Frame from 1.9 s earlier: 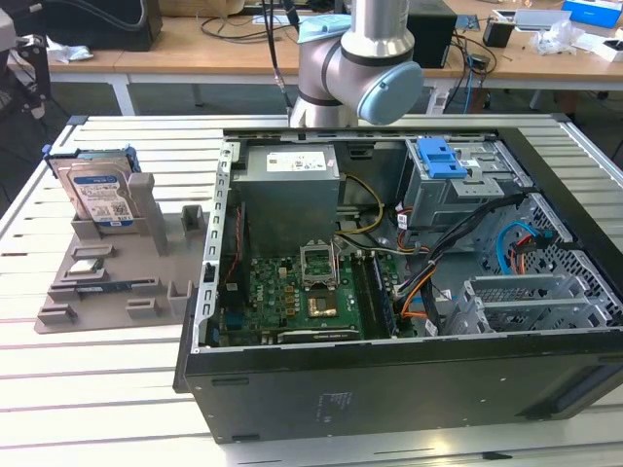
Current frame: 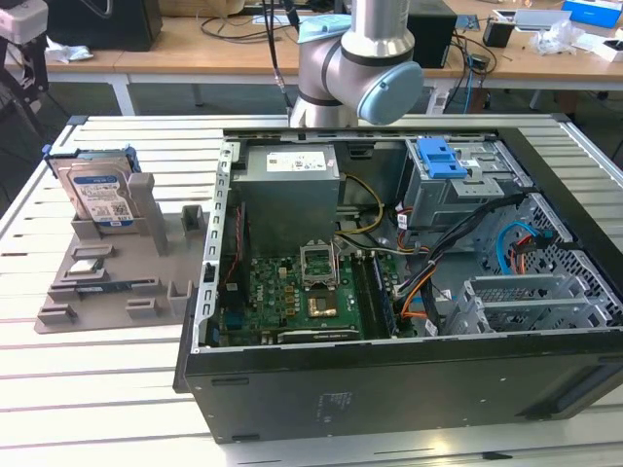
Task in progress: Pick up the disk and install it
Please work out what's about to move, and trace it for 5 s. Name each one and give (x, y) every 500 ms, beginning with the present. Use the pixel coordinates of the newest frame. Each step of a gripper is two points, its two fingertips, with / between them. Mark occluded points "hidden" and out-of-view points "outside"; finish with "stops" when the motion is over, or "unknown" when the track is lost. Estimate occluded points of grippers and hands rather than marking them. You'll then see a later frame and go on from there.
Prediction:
black two-finger gripper: (8, 137)/(43, 137) (6, 136)/(41, 135) (5, 136)/(39, 133) (7, 140)/(37, 132) (8, 143)/(34, 131) (8, 145)/(31, 130) (8, 147)/(28, 130) (8, 149)/(25, 129) (8, 150)/(23, 128) outside outside

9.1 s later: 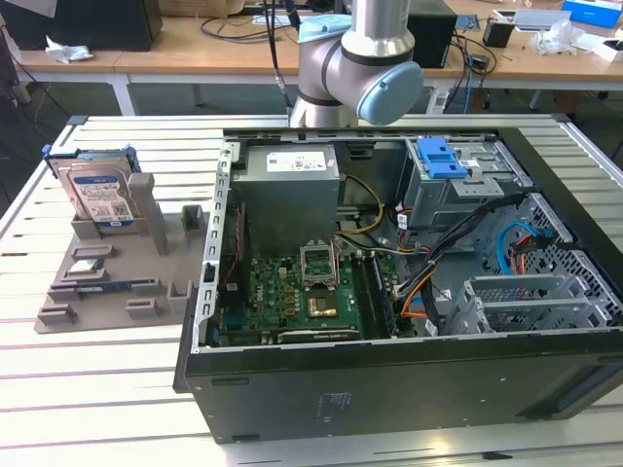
black two-finger gripper: (14, 156)/(26, 128) (15, 156)/(28, 129) (17, 157)/(30, 130) (19, 158)/(32, 130) (22, 158)/(35, 130) (27, 158)/(39, 130) (41, 158)/(51, 131) (57, 158)/(65, 131) (61, 158)/(71, 133) (64, 161)/(75, 138) (67, 165)/(78, 144)

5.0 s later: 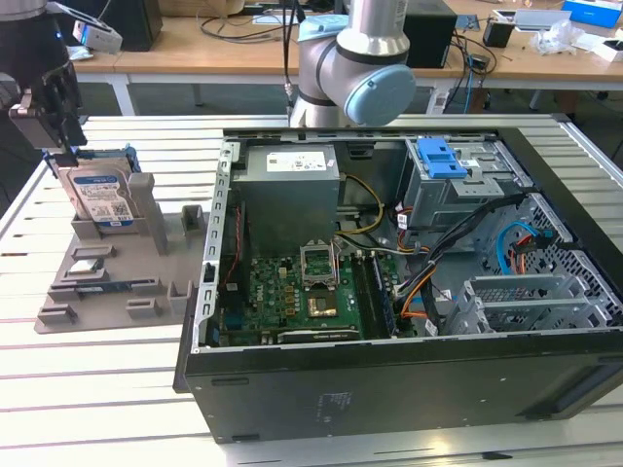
black two-finger gripper: (67, 165)/(78, 144) (68, 171)/(79, 149) (70, 177)/(81, 155) (72, 182)/(82, 160) (75, 185)/(83, 165) stops

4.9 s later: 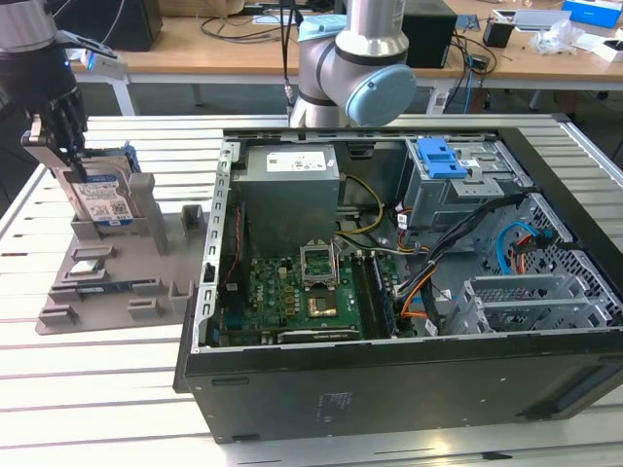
hard disk in blue caddy: (101, 191) (98, 184) (96, 179) (94, 175) (93, 171) (91, 167) (89, 163) (87, 158) (83, 149) (80, 140) (78, 136)
black two-finger gripper: (76, 182)/(81, 169) (72, 174)/(77, 162) (69, 169)/(74, 156) (66, 165)/(72, 153) (64, 161)/(69, 148) (61, 156)/(67, 143) (58, 151)/(64, 138) (55, 145)/(61, 132) (51, 135)/(57, 123) (46, 125)/(53, 113) (44, 121)/(50, 109)

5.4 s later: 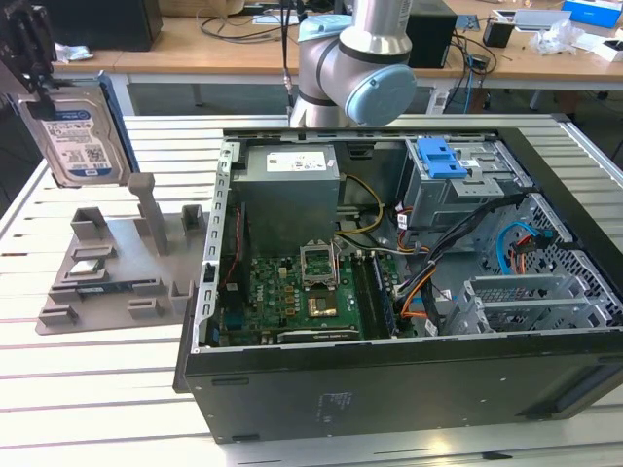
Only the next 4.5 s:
hard disk in blue caddy: (77, 133) (74, 126) (69, 114) (63, 100) (55, 82) (47, 61) (50, 53) (54, 50) (59, 46) (64, 42)
black two-finger gripper: (42, 118)/(49, 105) (38, 110)/(45, 98) (31, 96)/(38, 84) (23, 80)/(30, 68) (13, 60)/(21, 49) (2, 36)/(10, 25) (3, 27)/(11, 17) (8, 23)/(15, 13) (12, 18)/(19, 8) (16, 14)/(24, 4)

